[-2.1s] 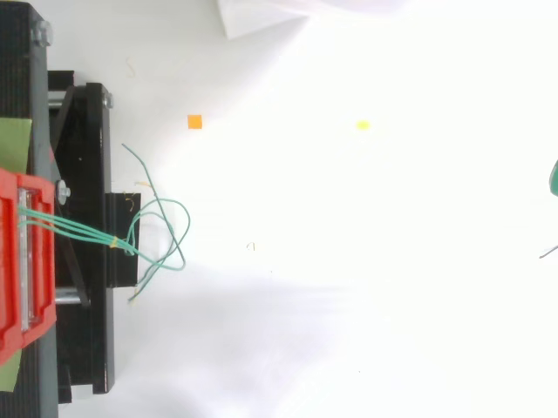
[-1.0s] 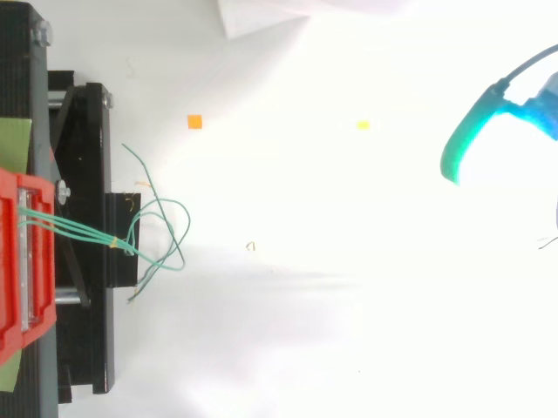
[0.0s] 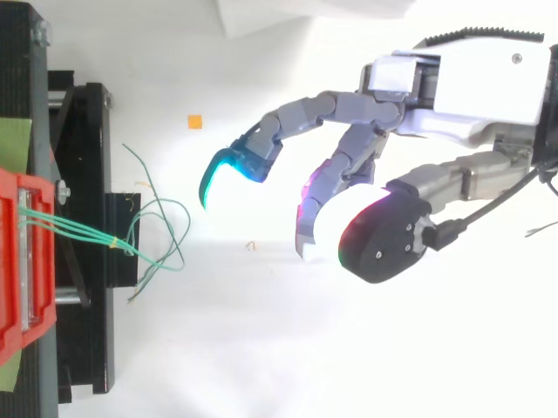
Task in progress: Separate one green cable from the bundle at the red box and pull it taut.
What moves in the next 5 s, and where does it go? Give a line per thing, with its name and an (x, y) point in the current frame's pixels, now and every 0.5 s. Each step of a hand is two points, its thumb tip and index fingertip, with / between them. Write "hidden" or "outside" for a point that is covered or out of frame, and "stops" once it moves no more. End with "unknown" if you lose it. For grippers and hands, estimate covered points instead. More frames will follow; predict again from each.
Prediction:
robot hand with glowing fingertips: (324, 237)/(221, 203) (295, 216)/(201, 191) (261, 181)/(175, 173) (226, 176)/(148, 171) (166, 215)/(110, 205) (147, 274)/(98, 249) (136, 302)/(93, 273) (132, 302)/(97, 278) (136, 289)/(109, 280) (132, 282)/(110, 278) (129, 274)/(110, 276)

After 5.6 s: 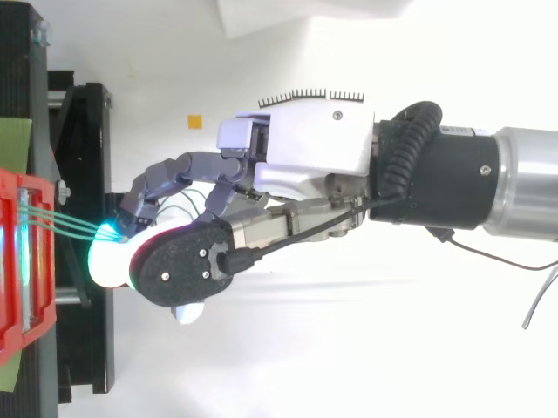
green cable: (160, 250) (165, 252) (173, 254) (183, 250) (189, 233) (193, 220) (194, 221) (193, 217) (192, 212) (189, 232) (187, 239)
green cable: (133, 238) (137, 238) (143, 240) (149, 239) (150, 221) (151, 206) (152, 208) (149, 204) (146, 199) (143, 215) (141, 221)
green cable: (132, 241) (136, 242) (141, 243) (147, 242) (149, 224) (149, 208) (150, 210) (148, 206) (145, 202) (142, 218) (139, 223)
yellow cable tie: (123, 239) hidden hidden (132, 235) (133, 220) (132, 207) (132, 209) (126, 205) (119, 200) hidden hidden
robot hand with glowing fingertips: (125, 266)/(110, 274) (121, 264)/(113, 276) (123, 269)/(120, 282) (127, 274)/(129, 288) (130, 224)/(142, 271) (151, 169)/(170, 255) (160, 182)/(181, 258) (151, 189)/(174, 257) (141, 193)/(164, 257) (118, 223)/(144, 279) (102, 230)/(131, 286)

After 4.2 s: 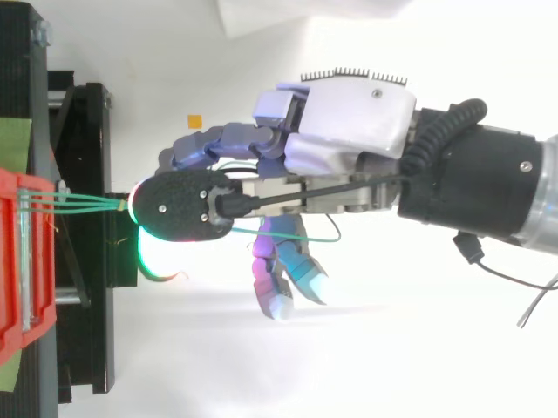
green cable: (191, 219) (188, 240) (187, 239) (183, 214) (177, 206) (176, 215) (176, 229) (176, 248) (176, 264) (180, 255) (181, 242)
green cable: (146, 206) (141, 221) (141, 220) (136, 202) (133, 201) (135, 214) (135, 226) (135, 237) (135, 246) (135, 237) (135, 229)
green cable: (145, 209) (139, 224) (139, 223) (134, 204) (130, 204) (132, 216) (133, 229) (133, 240) (133, 249) (133, 240) (133, 232)
yellow cable tie: (121, 206) hidden hidden (121, 193) (121, 201) (120, 212) (120, 223) hidden hidden hidden hidden
robot hand with glowing fingertips: (134, 208)/(160, 266) (106, 233)/(133, 287) (99, 227)/(129, 285) (97, 178)/(125, 254) (104, 147)/(131, 228) (102, 149)/(131, 230) (93, 166)/(125, 246) (95, 205)/(125, 272) (93, 235)/(119, 293) (82, 220)/(111, 286) (90, 202)/(120, 269)

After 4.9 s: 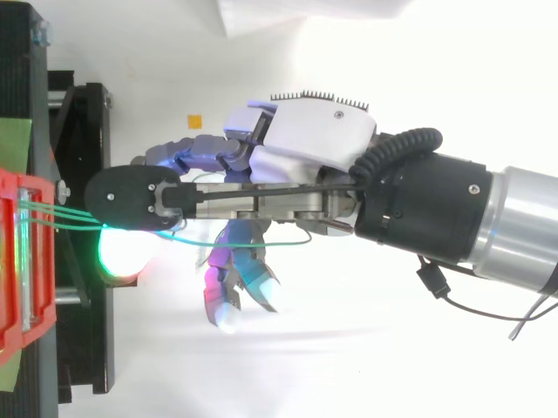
green cable: (180, 240) (181, 249) (182, 257) (184, 267) (185, 280) (180, 301) (178, 299) (178, 281) (174, 274) (175, 264) (178, 260)
green cable: (135, 226) (136, 238) (137, 249) (139, 260) (141, 274) (140, 295) (135, 289) (130, 260) (130, 252) (134, 244) (135, 241)
green cable: (133, 230) (133, 243) (134, 255) (137, 265) (139, 278) (138, 297) (133, 292) (127, 266) (128, 258) (131, 250) (133, 247)
robot hand with glowing fingertips: (90, 199)/(120, 269) (91, 218)/(120, 268) (92, 237)/(120, 267) (97, 248)/(128, 277) (104, 261)/(136, 289) (111, 276)/(143, 305) (90, 280)/(118, 310) (55, 288)/(77, 309) (70, 277)/(91, 295) (87, 246)/(101, 289) (92, 235)/(106, 287)

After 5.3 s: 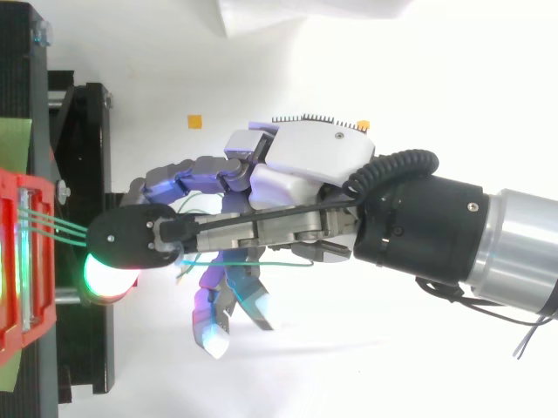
green cable: (181, 261) (186, 264) (192, 267) (198, 269) (212, 269) (238, 264) (245, 266) (246, 267) (247, 256) stops
green cable: (136, 243) (138, 246) (141, 250) (144, 254) (157, 255) (179, 250) (185, 250) (186, 253) (188, 244) stops
green cable: (133, 250) (135, 253) (138, 259) (141, 264) (155, 266) (177, 260) (182, 260) (184, 263) (185, 255) stops
robot hand with glowing fingertips: (90, 241)/(106, 288) (89, 259)/(106, 289) (102, 271)/(119, 288) (115, 282)/(131, 286) (146, 293)/(160, 289) (198, 295)/(208, 290) (209, 299)/(217, 291) (217, 306)/(226, 292) (222, 296)/(234, 277) (219, 304)/(230, 279) (220, 309)/(233, 280)

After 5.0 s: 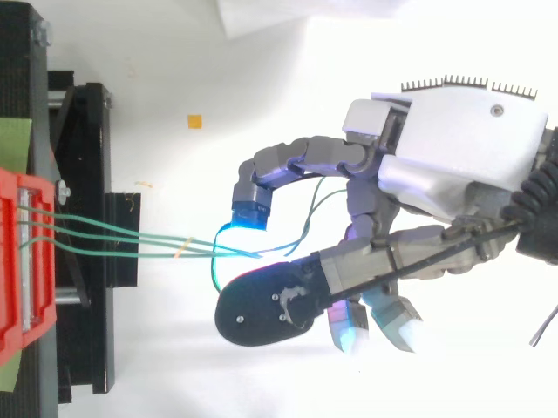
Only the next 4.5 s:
green cable: (246, 256) (240, 246) (231, 253) (220, 296) (216, 307) (212, 318) (208, 329) (118, 292) (112, 306) (98, 291)
green cable: (187, 247) (186, 239) (185, 239) (186, 238) (185, 237) (185, 237) (185, 237) (185, 236) (185, 232) (185, 224)
green cable: (183, 255) (182, 250) (181, 250) (181, 248) (181, 248) (181, 248) (181, 248) (181, 247) (181, 244) (181, 235)
yellow cable tie: (183, 247) (183, 238) (171, 233) (162, 236) (163, 236) (163, 236) (164, 236) (163, 235) (164, 231) (161, 225)
robot hand with glowing fingertips: (220, 309)/(233, 280) (208, 278)/(234, 278) (203, 246)/(234, 280) (224, 318)/(229, 279) (235, 334)/(231, 279) (245, 351)/(233, 279) (255, 368)/(235, 279) (239, 346)/(234, 278) (217, 266)/(238, 277) (209, 229)/(235, 271)

